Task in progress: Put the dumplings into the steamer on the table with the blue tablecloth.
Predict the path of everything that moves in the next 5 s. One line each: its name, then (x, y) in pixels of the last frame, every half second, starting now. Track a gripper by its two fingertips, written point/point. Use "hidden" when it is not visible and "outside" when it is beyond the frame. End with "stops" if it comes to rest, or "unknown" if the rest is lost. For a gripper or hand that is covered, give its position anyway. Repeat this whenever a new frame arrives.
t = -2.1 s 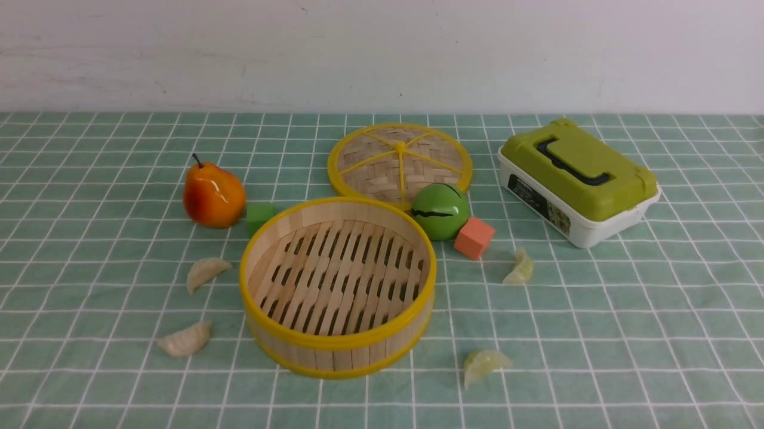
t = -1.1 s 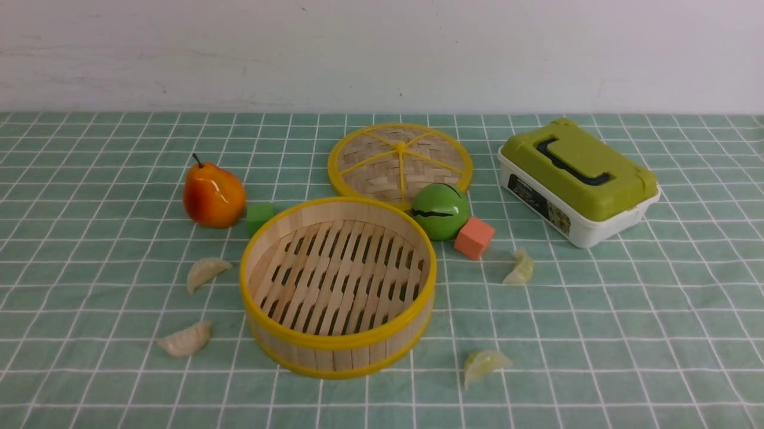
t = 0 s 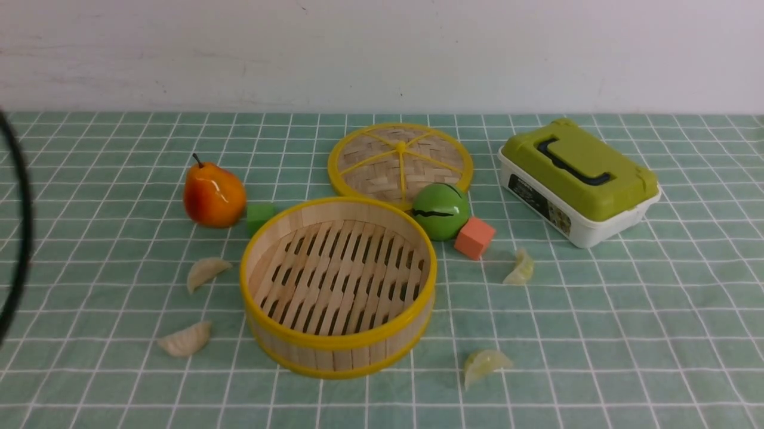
white dumpling: (207, 273) (207, 273) (207, 273) (216, 246) (238, 180) (289, 218) (319, 255) stops
white dumpling: (185, 340) (185, 340) (185, 340) (185, 340) (185, 340) (185, 340) (185, 340) (185, 340) (184, 344) (307, 223) (360, 244)
robot's left gripper: outside (208, 278)/(208, 278) (179, 223)/(192, 225) (196, 256)/(215, 271) (185, 192)/(200, 196) (320, 235)/(337, 234) (297, 243)/(338, 240) (158, 286)/(190, 301) (197, 336)/(211, 345) (274, 219)/(292, 220) (376, 247)/(391, 245)
robot's right gripper: outside (696, 411)/(698, 411) outside outside/(606, 428) outside/(606, 428) (599, 425)/(602, 423) (598, 426)/(602, 422) (589, 427)/(593, 424) (587, 427)/(592, 424) (586, 422)/(592, 417) (587, 420)/(595, 415)

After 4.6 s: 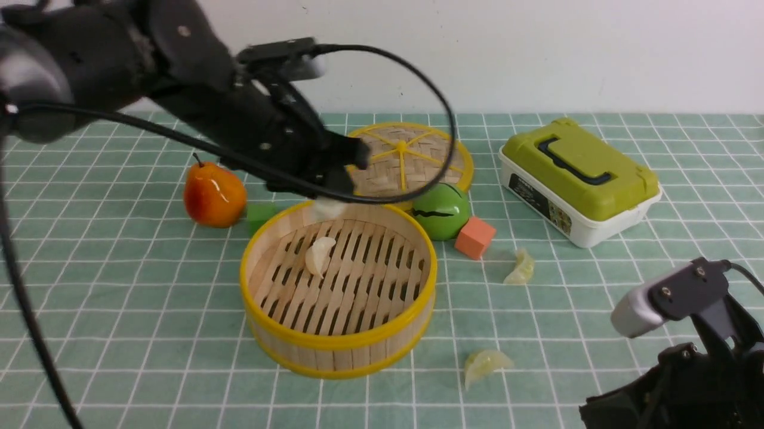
white dumpling: (332, 199) (366, 255) (365, 256) (364, 256) (364, 256) (364, 256) (364, 256) hidden (364, 256) stops
pale green dumpling: (519, 269) (519, 269) (519, 269) (519, 269) (519, 269) (435, 264) (372, 260) hidden (323, 309) stops
pale green dumpling: (485, 365) (485, 365) (485, 365) (485, 365) (485, 365) (485, 365) (485, 365) (485, 365) (485, 365) hidden (543, 383)
robot's left gripper: (335, 195)/(352, 194) (375, 251)/(393, 248) (358, 185)/(392, 181) (137, 156)/(151, 158) outside outside outside outside outside stops
robot's right gripper: (586, 420)/(592, 415) (587, 420)/(595, 415) (577, 382)/(596, 374) (514, 273)/(561, 270) (502, 268)/(535, 272) (517, 234)/(535, 235) (327, 289)/(346, 286) (316, 306)/(343, 303) (449, 267)/(483, 226) (465, 368)/(474, 326) (494, 379)/(496, 373)

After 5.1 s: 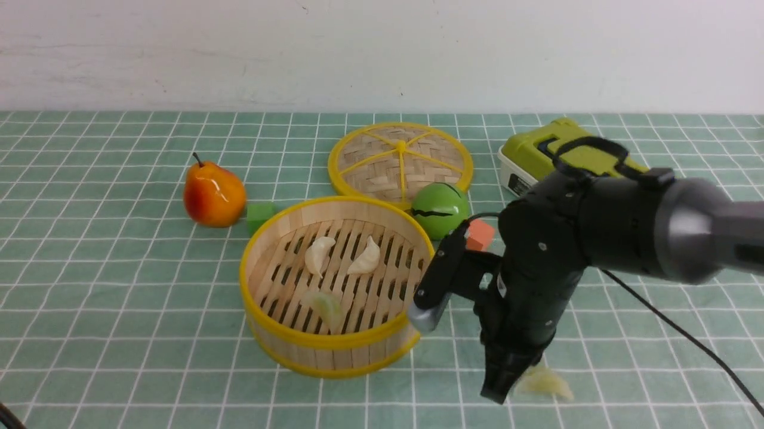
pale green dumpling: (543, 383) (544, 383) (545, 378) (509, 347) (368, 289) (366, 299) stops
robot's right gripper: (500, 364)/(501, 364) (546, 354)/(554, 342) (521, 397)/(536, 373) (503, 325)/(519, 314) (361, 290)/(379, 286) (349, 291)/(388, 282) (573, 70)/(579, 68) (695, 324)/(695, 324) outside outside outside

